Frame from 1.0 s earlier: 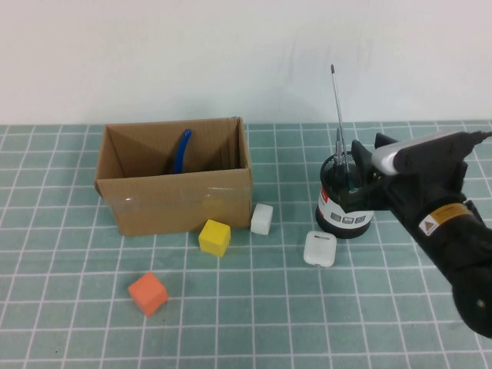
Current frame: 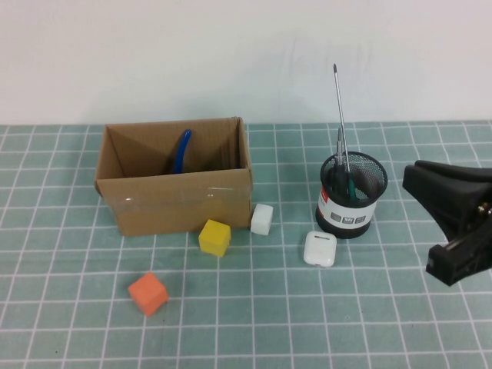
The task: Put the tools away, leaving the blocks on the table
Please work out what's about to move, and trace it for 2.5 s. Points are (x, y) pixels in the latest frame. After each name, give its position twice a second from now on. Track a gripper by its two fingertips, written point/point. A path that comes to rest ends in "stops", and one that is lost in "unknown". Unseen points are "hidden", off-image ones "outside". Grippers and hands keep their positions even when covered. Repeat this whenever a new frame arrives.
robot's right gripper: (485, 137)/(485, 137) outside outside outside stops

